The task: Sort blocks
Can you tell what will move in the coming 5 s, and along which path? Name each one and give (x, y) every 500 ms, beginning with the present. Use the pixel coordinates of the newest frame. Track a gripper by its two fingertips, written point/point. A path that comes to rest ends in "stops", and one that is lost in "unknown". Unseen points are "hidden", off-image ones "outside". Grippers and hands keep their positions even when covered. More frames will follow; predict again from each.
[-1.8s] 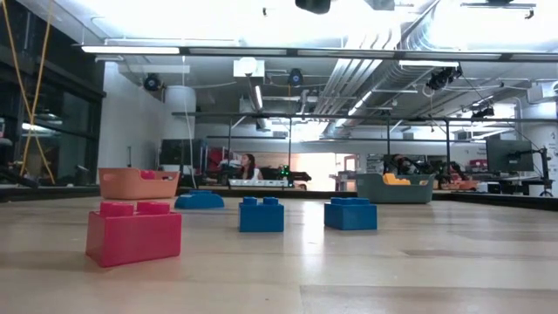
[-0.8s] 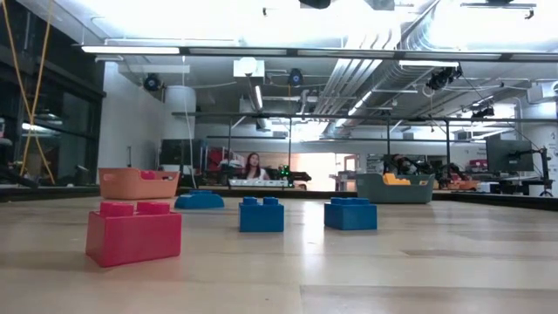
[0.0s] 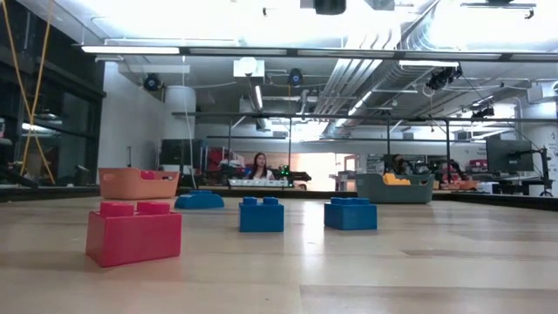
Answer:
small red block: hidden (147, 140) (151, 158) (155, 173) (155, 178) stops
robot's left gripper: outside (148, 138)/(151, 138) (145, 151)/(149, 151) (149, 137)/(163, 137) (196, 96)/(206, 74) (194, 91)/(201, 57) (196, 87)/(201, 51) (199, 80)/(204, 43) (220, 23)/outside outside outside
robot's right gripper: outside outside (379, 31)/(386, 39) (441, 90)/(449, 94) (478, 94)/(484, 97) outside outside outside (399, 73)/(399, 73) outside outside

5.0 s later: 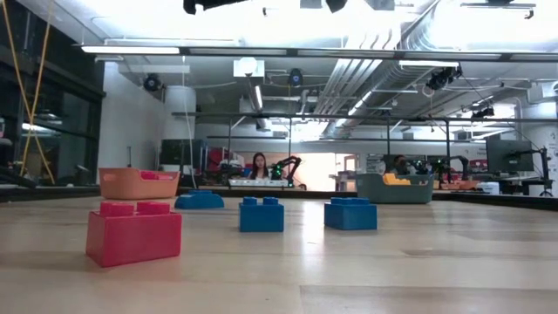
small red block: hidden hidden hidden hidden hidden (199, 53) (151, 129) (148, 161) (158, 175) stops
robot's left gripper: outside outside outside outside outside (223, 29)/(226, 28) (143, 140)/(147, 139) (140, 160)/(145, 159) (144, 142)/(161, 138) (132, 105)/(133, 66) outside

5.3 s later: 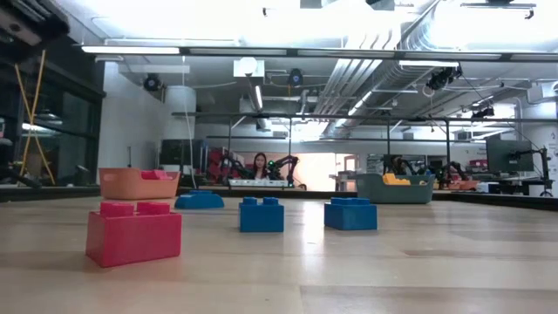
long red block: hidden hidden (84, 212) (84, 212) (85, 212) (87, 212) (82, 212) (110, 166) (157, 105) (143, 143) (157, 180)
robot's left gripper: outside outside (89, 185)/(89, 185) (116, 140)/(116, 140) (83, 179)/(101, 169) (79, 200)/(121, 185) (59, 231)/(99, 225) (116, 159)/(127, 153) (152, 110)/(158, 109) (138, 142)/(146, 143) (138, 144)/(149, 145)
robot's right gripper: outside/(365, 2) outside/(367, 3) outside/(367, 3) outside/(370, 5) outside/(372, 8) outside/(374, 10) outside/(375, 10) outside/(375, 11) outside/(363, 3) (318, 4)/(334, 21) outside

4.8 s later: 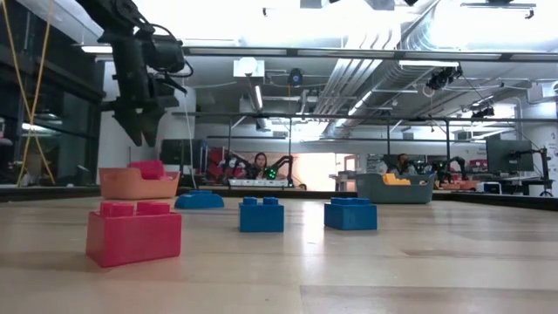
long red block: (146, 170) (173, 195) (179, 195) (179, 195) (179, 195) (179, 195) (179, 195) (181, 195) (177, 179) (169, 154) (160, 129)
robot's left gripper: (139, 144)/(150, 145) (139, 145)/(151, 145) (140, 145)/(152, 144) (176, 137)/(188, 132) (172, 161)/(192, 160) (170, 190)/(189, 190) (168, 191)/(186, 191) (174, 198)/(193, 197) (174, 204)/(192, 204) (202, 184)/(211, 183) (157, 130)/(165, 131)

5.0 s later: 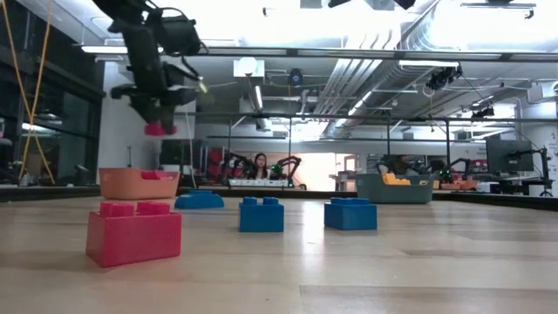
rounded blue block: (200, 200) (200, 200) (200, 200) (200, 200) (200, 200) (200, 200) (200, 200) (200, 200) (201, 200) (206, 200) (211, 201)
robot's left gripper: (157, 130)/(165, 131) (124, 151)/(136, 155) (125, 152)/(141, 156) (126, 153)/(142, 157) (133, 156)/(149, 158) (203, 113)/(215, 100) outside (193, 76)/(201, 55) (183, 166)/(196, 167) (194, 189)/(210, 190) (204, 185)/(221, 183)
robot's right gripper: outside/(326, 4) outside/(326, 4) outside/(326, 5) outside/(326, 6) outside/(326, 5) outside/(330, 2) outside outside/(377, 2) stops

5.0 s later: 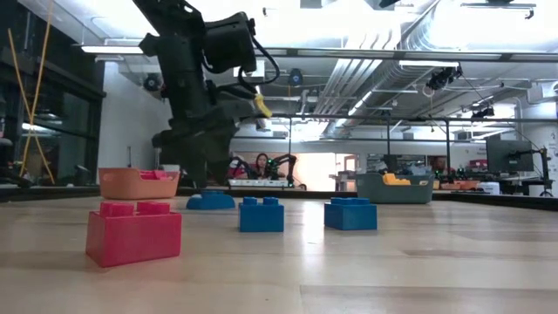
rounded blue block: (211, 201) (211, 201) (216, 187) (139, 40) hidden hidden hidden hidden hidden hidden hidden
square blue block: (262, 215) (262, 215) (262, 215) (262, 215) (262, 215) (262, 215) (262, 215) (262, 215) (257, 203) (233, 142) (214, 93)
robot's left gripper: (204, 185)/(221, 183) (198, 210)/(216, 212) (210, 190)/(216, 189) (143, 58)/(138, 45) outside outside outside (248, 158)/(242, 149) (262, 211)/(266, 208) (260, 225)/(260, 228) (190, 65)/(187, 60)
robot's right gripper: outside/(379, 5) outside/(379, 5) outside/(379, 5) (352, 10)/(366, 24) (339, 43)/(353, 53) (338, 44)/(353, 54) (351, 23)/(364, 40) outside/(389, 12) outside/(397, 19) outside/(396, 21) (360, 8)/(374, 25)

